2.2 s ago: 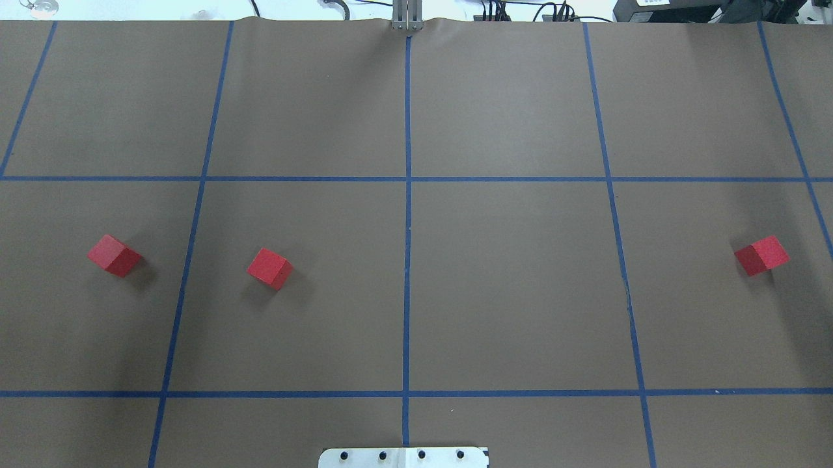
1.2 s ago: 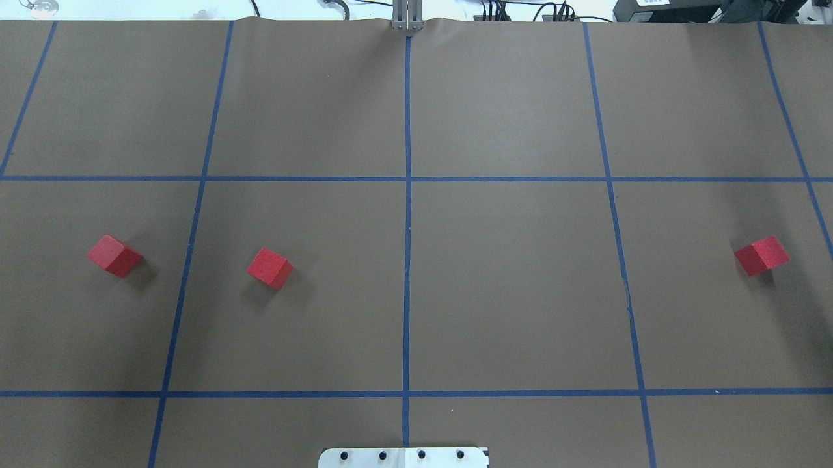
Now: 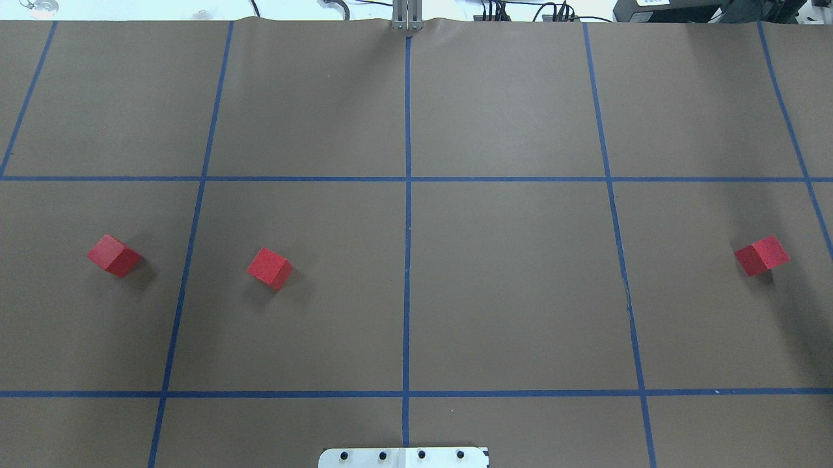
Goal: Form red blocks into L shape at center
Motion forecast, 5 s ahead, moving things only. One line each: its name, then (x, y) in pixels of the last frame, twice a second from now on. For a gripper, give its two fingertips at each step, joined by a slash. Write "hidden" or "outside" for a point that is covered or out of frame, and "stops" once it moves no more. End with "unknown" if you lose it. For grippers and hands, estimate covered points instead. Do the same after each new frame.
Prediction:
red block: (761, 256) (761, 256) (761, 256) (761, 256) (761, 256) (760, 255) (723, 234) (624, 205) (498, 217) (442, 248) (409, 273)
robot's right gripper: outside outside (810, 226)/outside (769, 251)/(809, 236) (752, 259)/(791, 243) (751, 259)/(780, 248) (727, 235)/(749, 228) (610, 199)/(635, 197) (481, 213)/(510, 213) (406, 245)/(435, 247) (394, 269)/(423, 271)

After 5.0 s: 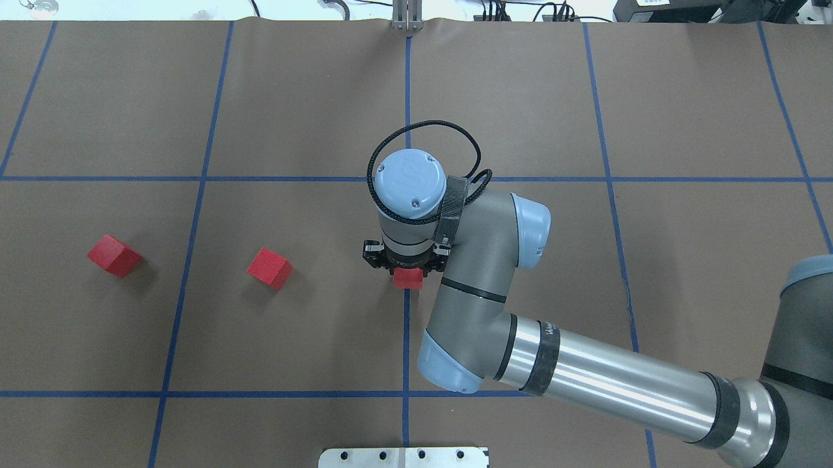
robot's left gripper: outside outside outside outside outside outside (119, 158)/(157, 179) (222, 224)/(261, 246) (250, 254)/(290, 277) (254, 256)/(293, 280) (261, 260)/(292, 278)
robot's right gripper: (394, 269)/(423, 270) (395, 277)/(423, 278) (394, 278)/(423, 279) (388, 278)/(425, 279) (378, 267)/(429, 269) (428, 195)/(481, 199) (585, 130)/(636, 126) (703, 129)/(752, 118) (736, 139)/(783, 127) stops

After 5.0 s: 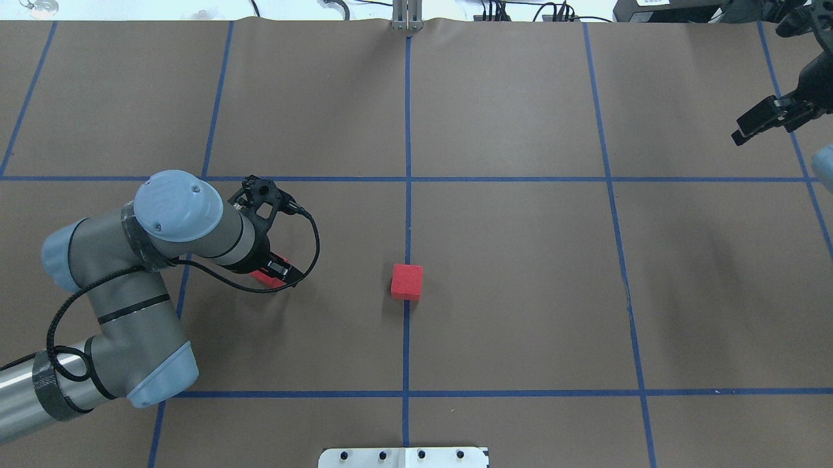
red block: (271, 270) (286, 270) (351, 248) (397, 235) (420, 235) (416, 243) (411, 250) stops
robot's left gripper: (260, 260)/(292, 279) (278, 262)/(302, 275) (342, 238)/(371, 246) (399, 220)/(428, 224) (408, 229)/(437, 231) (407, 237)/(435, 239) (400, 246)/(428, 248) stops

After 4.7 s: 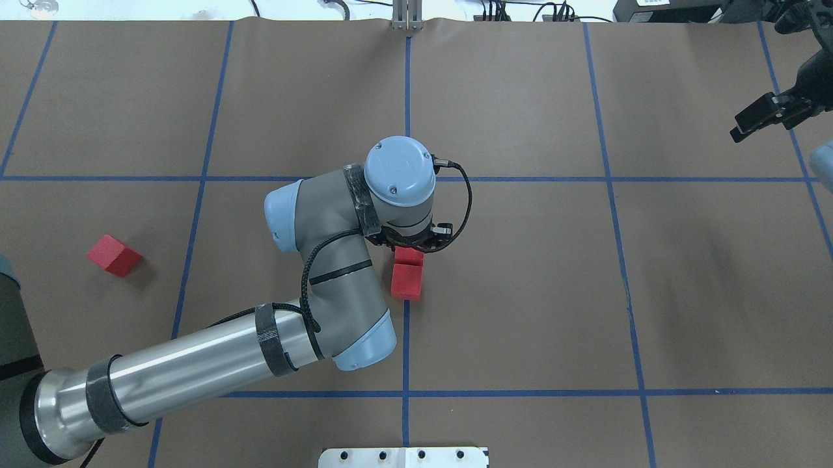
robot's left gripper: (399, 248)/(426, 250) (399, 249)/(427, 251) (397, 250)/(425, 252) (397, 250)/(425, 252) (398, 250)/(425, 252) (398, 250)/(425, 252) (391, 250)/(432, 253) (382, 249)/(432, 256) (285, 236)/(334, 256) (154, 206)/(196, 234) (76, 229)/(115, 255)

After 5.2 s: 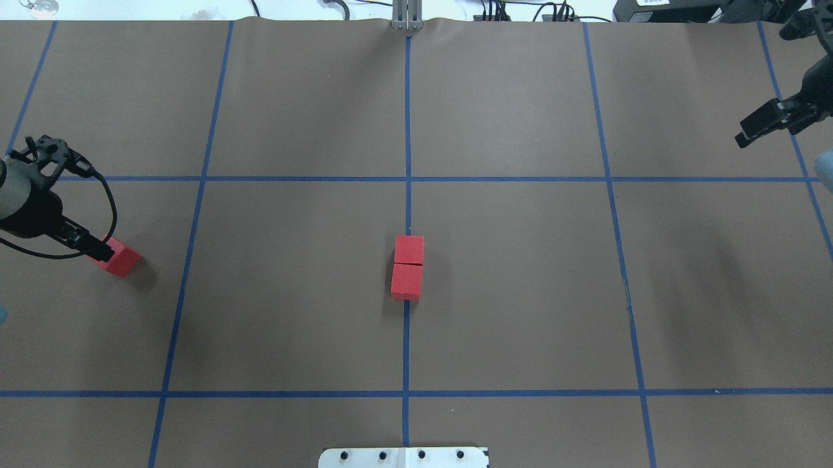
red block: (115, 256) (115, 256) (116, 256) (117, 256) (118, 256) (120, 257) (137, 248) (174, 229) (215, 190) (248, 170) (279, 174)
robot's left gripper: (73, 234)/(112, 258) (83, 236)/(120, 255) (90, 239)/(128, 258) (96, 244)/(128, 262) (99, 249)/(130, 267) (101, 255)/(123, 268) (117, 249)/(138, 262) (175, 217)/(191, 235) (209, 173)/(222, 196) (246, 157)/(252, 183) (278, 164)/(275, 193)
robot's right gripper: (741, 142)/(788, 130) (741, 143)/(788, 130) (741, 143)/(789, 130) (741, 142)/(789, 130) (741, 142)/(789, 130) (741, 143)/(789, 130) (745, 140)/(793, 127) (753, 140)/(801, 127) (758, 139)/(806, 127) (760, 141)/(808, 129) (772, 144)/(821, 133)

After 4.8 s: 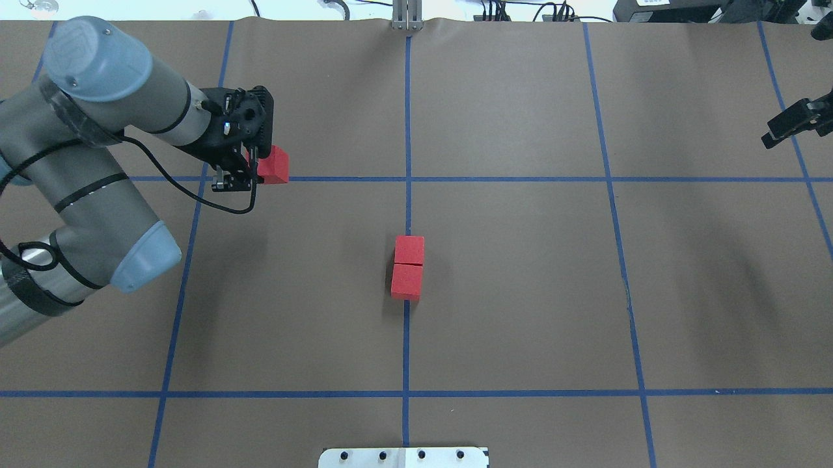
red block: (268, 165) (303, 193) (338, 220) (371, 247) (377, 252) stops
robot's left gripper: (264, 152)/(262, 181) (317, 199)/(313, 226) (360, 225)/(359, 252) (367, 235)/(366, 262) (372, 245)/(370, 272) (378, 246)/(377, 273) stops

